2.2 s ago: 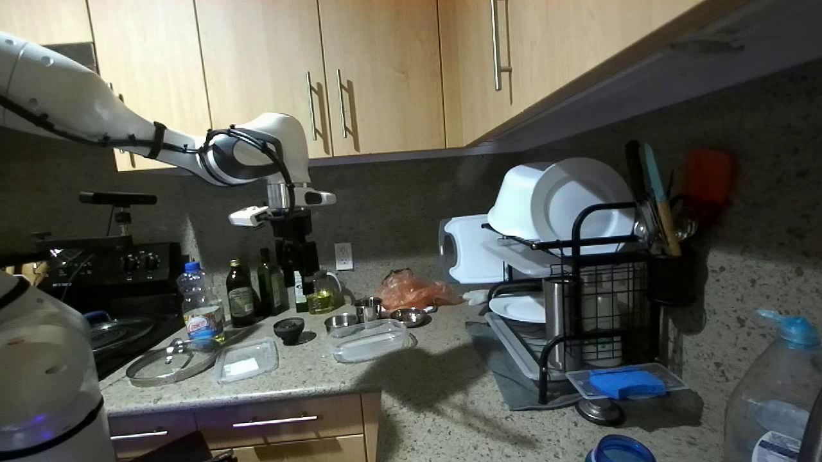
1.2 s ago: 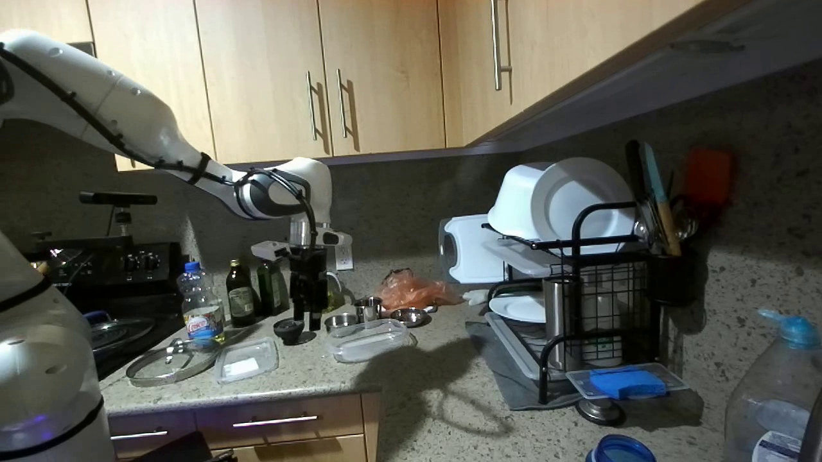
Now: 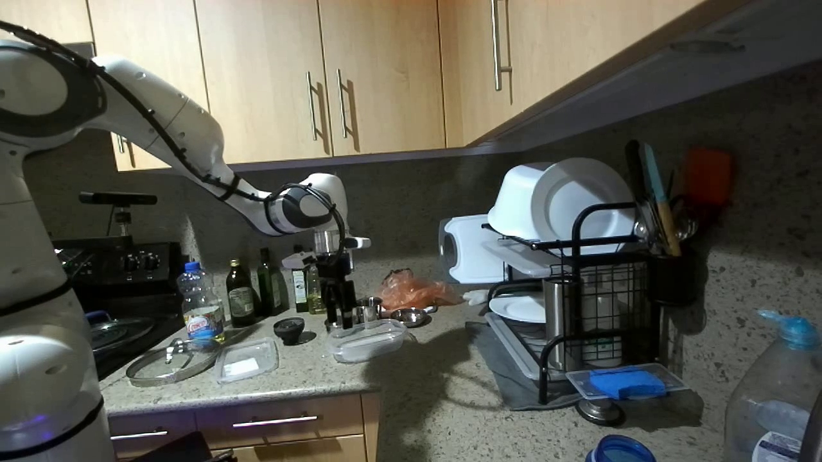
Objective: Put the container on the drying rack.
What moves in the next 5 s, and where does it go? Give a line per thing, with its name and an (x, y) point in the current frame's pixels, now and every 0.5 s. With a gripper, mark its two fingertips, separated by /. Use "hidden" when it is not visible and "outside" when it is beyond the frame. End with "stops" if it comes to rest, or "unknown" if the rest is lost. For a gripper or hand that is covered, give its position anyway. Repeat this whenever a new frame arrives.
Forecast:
clear plastic container: (369, 341) (369, 341) (369, 341) (369, 341) (369, 341) (369, 341) (369, 341) (371, 341) (378, 337) (390, 330) (402, 322)
gripper: (348, 327)/(334, 321) (368, 306)/(353, 304) (371, 306)/(355, 307) (375, 317)/(356, 319) (377, 322)/(359, 322) (380, 342)/(366, 339) (382, 357)/(371, 351) (382, 353)/(379, 351) (382, 345)/(381, 345) (390, 342)/(390, 342) (400, 343)/(401, 342)

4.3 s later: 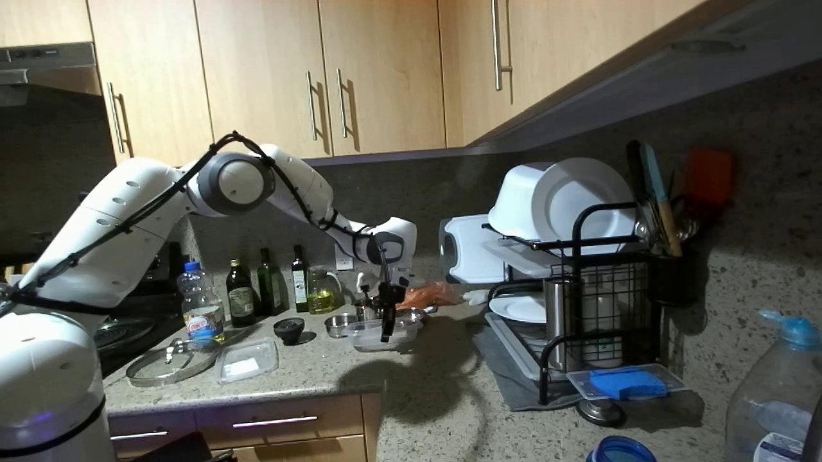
clear plastic container: (384, 334) (396, 326) (408, 318) (410, 296) (417, 296) (440, 298) (457, 299) (467, 300) (479, 301) (496, 300) (511, 299)
gripper: (385, 342)/(385, 341) (396, 345)/(396, 344) (405, 333)/(405, 332) (406, 312)/(407, 311) (408, 313)/(408, 311) (430, 310)/(430, 308) (446, 313)/(447, 312) (445, 315)/(446, 314) (457, 311)/(458, 310) (478, 308)/(479, 307) (481, 305)/(482, 304)

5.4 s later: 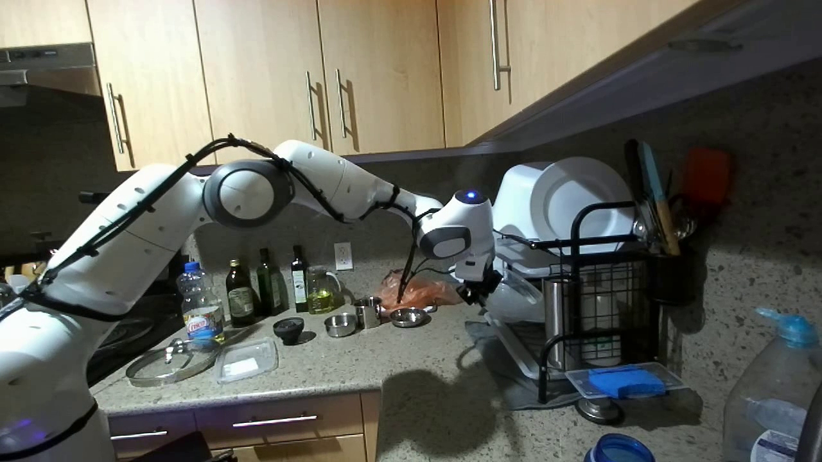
gripper: (481, 306)/(483, 305) (487, 309)/(488, 308) (490, 305)/(492, 304) (492, 307)/(493, 306) (496, 312)/(498, 311) (493, 312)/(504, 307) (485, 311)/(512, 299) (483, 302)/(509, 288) (477, 303)/(503, 289) (469, 301)/(495, 286) (460, 304)/(487, 289)

